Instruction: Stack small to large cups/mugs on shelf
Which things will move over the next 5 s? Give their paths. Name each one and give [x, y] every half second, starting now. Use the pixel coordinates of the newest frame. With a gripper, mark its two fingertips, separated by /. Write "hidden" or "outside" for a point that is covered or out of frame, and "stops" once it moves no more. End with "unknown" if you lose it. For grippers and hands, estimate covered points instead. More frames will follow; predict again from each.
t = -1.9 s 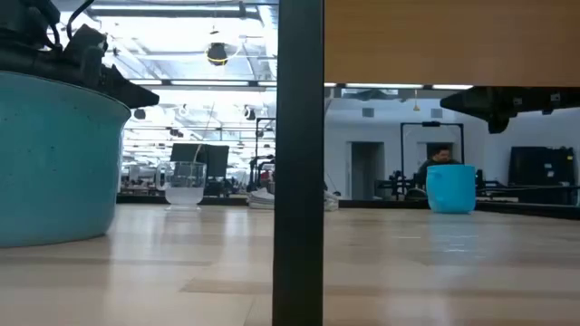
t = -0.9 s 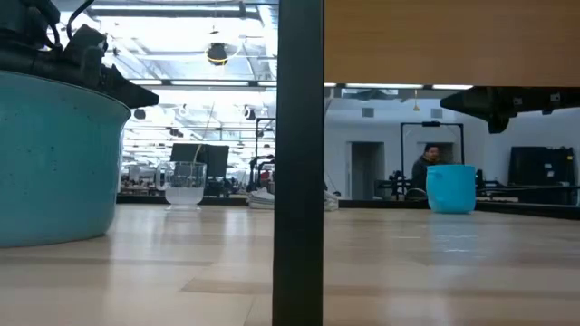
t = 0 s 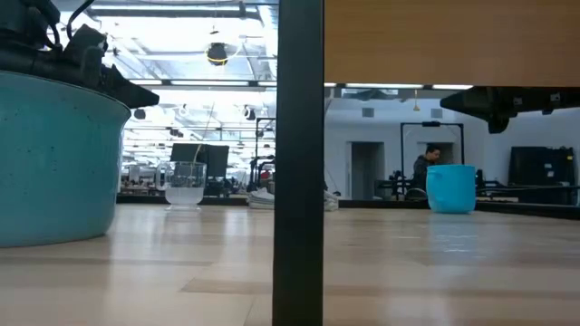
robot's right gripper: [445, 103]/[445, 104] [445, 103]/[445, 104] [445, 103]/[445, 104] [445, 103]/[445, 104] [445, 103]/[445, 104] [445, 103]/[445, 104] [445, 103]/[445, 104] [447, 97]/[447, 98] [447, 92]/[448, 94] [448, 78]/[451, 89] [447, 79]/[451, 95]

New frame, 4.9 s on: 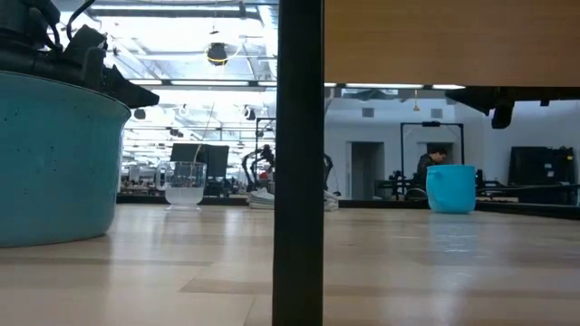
robot's right gripper: [447, 80]/[451, 95] [456, 30]/[457, 50] [451, 20]/[454, 40] [435, 28]/[441, 49] [426, 40]/[434, 59] [423, 59]/[436, 71] [411, 82]/[424, 92] [405, 80]/[418, 91] stops

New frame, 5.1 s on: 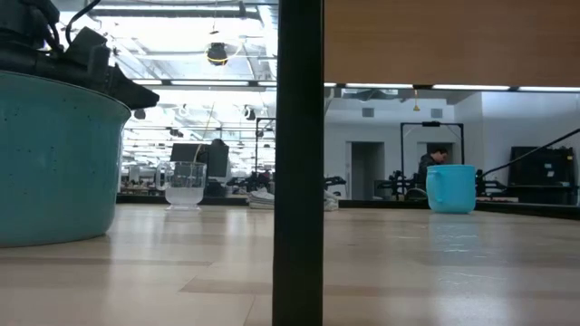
large teal speckled mug: [47, 158] [47, 158] [47, 158] [47, 158] [47, 158] [47, 158] [46, 158] [44, 158] [43, 158] [43, 158] [67, 154]
robot's left gripper: [156, 105]/[158, 101] [155, 105]/[159, 98] [159, 97]/[160, 89] [165, 72]/[160, 61] [156, 68]/[144, 54] [136, 78]/[123, 58] [87, 107]/[70, 82] [90, 117]/[75, 96] [95, 122]/[82, 102] [52, 155]/[35, 143] [62, 151]/[62, 151]

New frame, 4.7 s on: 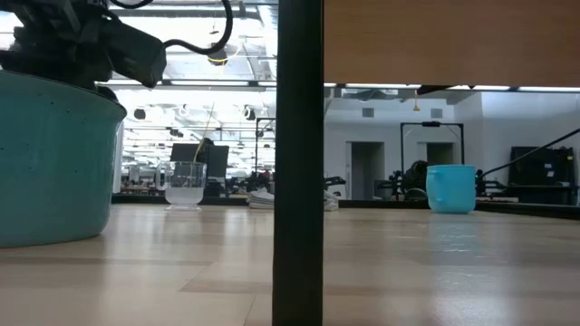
large teal speckled mug: [43, 158] [83, 152] [207, 27] hidden hidden hidden hidden hidden hidden hidden hidden
robot's left gripper: [49, 152]/[43, 147] [90, 149]/[90, 149] [184, 30]/[184, 29] outside outside outside outside outside outside outside outside
robot's right gripper: [408, 84]/[421, 95] [408, 84]/[421, 95] [408, 85]/[421, 95] [410, 95]/[424, 105] [412, 98]/[425, 107] [412, 99]/[425, 107] [412, 100]/[425, 109] [410, 105]/[423, 113] [408, 102]/[421, 110] stops

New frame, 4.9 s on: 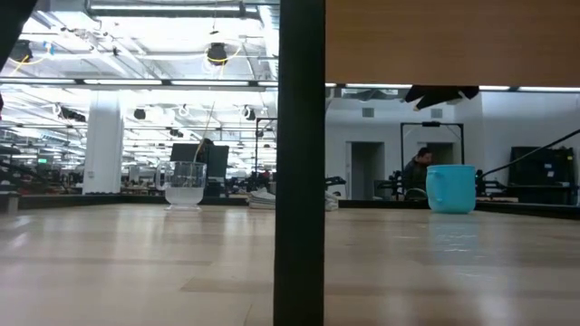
wooden shelf with black frame: [418, 86] [400, 86] [382, 86] stops

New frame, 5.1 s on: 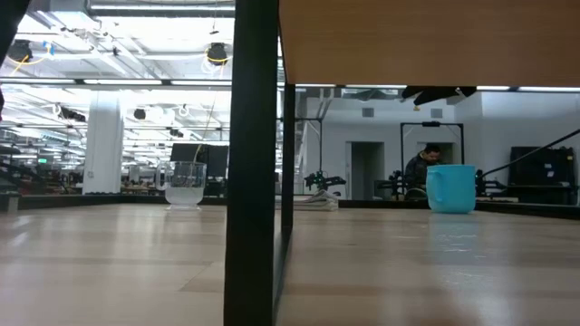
robot's left gripper: outside outside outside outside [228, 38]/[228, 25] [210, 73]/[218, 65] [219, 79]/[223, 70] [220, 74]/[222, 61] stops
robot's right gripper: [405, 97]/[418, 105] [403, 93]/[415, 101] [402, 66]/[415, 79] [400, 64]/[413, 77] [430, 101]/[442, 108] [447, 104]/[462, 108] [443, 101]/[458, 106] [439, 111]/[454, 117] [437, 115]/[452, 119] [437, 115]/[451, 118] [453, 128]/[469, 130]

